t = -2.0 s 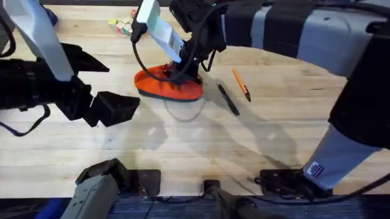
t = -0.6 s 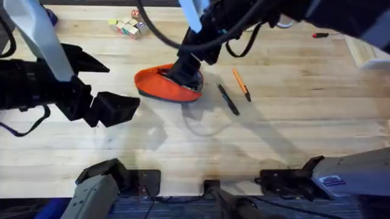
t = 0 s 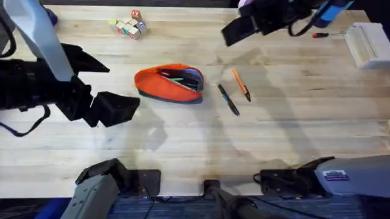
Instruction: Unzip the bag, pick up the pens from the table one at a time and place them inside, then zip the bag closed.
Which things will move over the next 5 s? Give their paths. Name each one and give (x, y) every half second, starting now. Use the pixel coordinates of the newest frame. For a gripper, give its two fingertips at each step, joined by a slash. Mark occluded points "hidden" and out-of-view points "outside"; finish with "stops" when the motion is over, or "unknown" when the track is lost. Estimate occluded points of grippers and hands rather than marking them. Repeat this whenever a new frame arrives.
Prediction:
orange pen: (242, 85) (242, 85) (242, 85) (242, 85) (242, 85) (242, 84) (243, 81) (234, 68) (213, 66) (192, 69) (185, 74)
robot's right gripper: (228, 40)/(255, 28) (236, 57)/(261, 49) (235, 71)/(258, 62) (232, 76)/(253, 67) (231, 79)/(251, 71) (236, 77)/(242, 74) (240, 75)/(240, 75) (231, 56)/(231, 56) (206, 55)/(206, 55) (181, 60)/(182, 60) (175, 71)/(175, 71)

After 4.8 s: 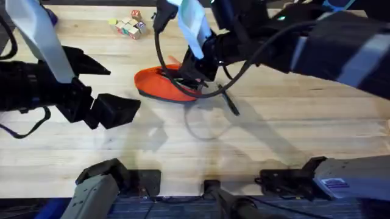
orange pen: (188, 71) (181, 79) stops
black and blue pen: (229, 100) (229, 100) (229, 100) (229, 100) (229, 100) (229, 100) (229, 100) (229, 100) (230, 99) (233, 94) (221, 82)
robot's right gripper: (179, 65)/(179, 65) (172, 76)/(172, 76) (168, 86)/(174, 69) (166, 88)/(175, 64) (173, 78)/(187, 49) (203, 80)/(225, 60) (218, 79)/(243, 64) (220, 92)/(244, 81) (220, 100)/(242, 89) (233, 91)/(233, 91) (229, 76)/(229, 76)

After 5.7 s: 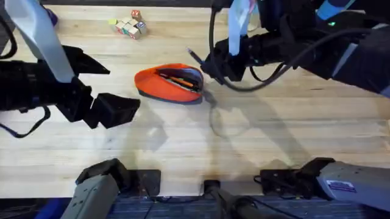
black and blue pen: (205, 66) (188, 72) (182, 77) (182, 80) (183, 83) stops
robot's left gripper: (111, 72)/(138, 97) (111, 72)/(138, 97) (111, 72)/(138, 97) (111, 72)/(138, 97) (111, 72)/(138, 97) (108, 65)/(136, 91) (117, 65)/(136, 91) (121, 61)/(131, 90) (117, 64)/(125, 91) (118, 68)/(126, 93) (118, 68)/(126, 93)
robot's right gripper: (201, 63)/(201, 63) (183, 73)/(183, 73) (179, 81)/(179, 81) (175, 78)/(176, 78) (174, 91)/(178, 63) (167, 80)/(179, 54) (170, 78)/(188, 57) (167, 58)/(190, 39) (160, 56)/(184, 42) (157, 54)/(183, 46) (150, 58)/(178, 61)

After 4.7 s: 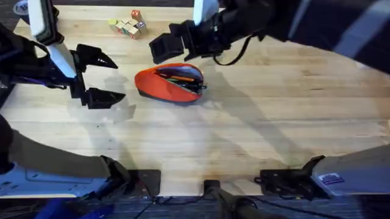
robot's right gripper: (156, 58)/(183, 56) (143, 58)/(171, 62) (143, 68)/(170, 75) (137, 70)/(163, 76) (127, 67)/(153, 74) (130, 64)/(156, 71) (128, 46)/(155, 54) (130, 50)/(156, 52) (128, 51)/(158, 39) (119, 44)/(150, 28) (123, 49)/(153, 33)

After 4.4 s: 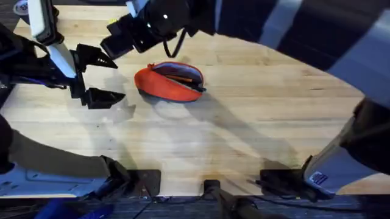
robot's right gripper: (119, 46)/(150, 30) (122, 47)/(152, 31) (126, 52)/(156, 40) (126, 52)/(158, 42) (133, 65)/(161, 56) (139, 67)/(157, 62) (143, 66)/(149, 65) (148, 64)/(148, 64) (149, 61)/(149, 61) (146, 64)/(146, 64) (143, 58)/(143, 58)

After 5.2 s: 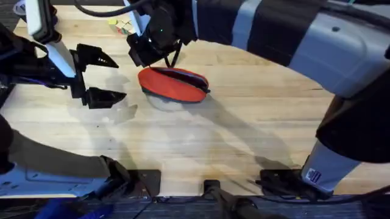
robot's left gripper: (119, 67)/(126, 92) (133, 53)/(140, 80) (148, 59)/(153, 83) (153, 64)/(158, 85) (151, 64)/(156, 84) (150, 67)/(152, 74) (152, 71)/(152, 71) stops
robot's right gripper: (143, 58)/(143, 58) (143, 58)/(143, 58) (143, 58)/(143, 58) (143, 58)/(143, 58) (143, 58)/(143, 58) (143, 58)/(143, 58) (153, 59)/(153, 59) (185, 61)/(185, 61) (207, 58)/(207, 58) (225, 66)/(225, 66) (222, 58)/(224, 58)

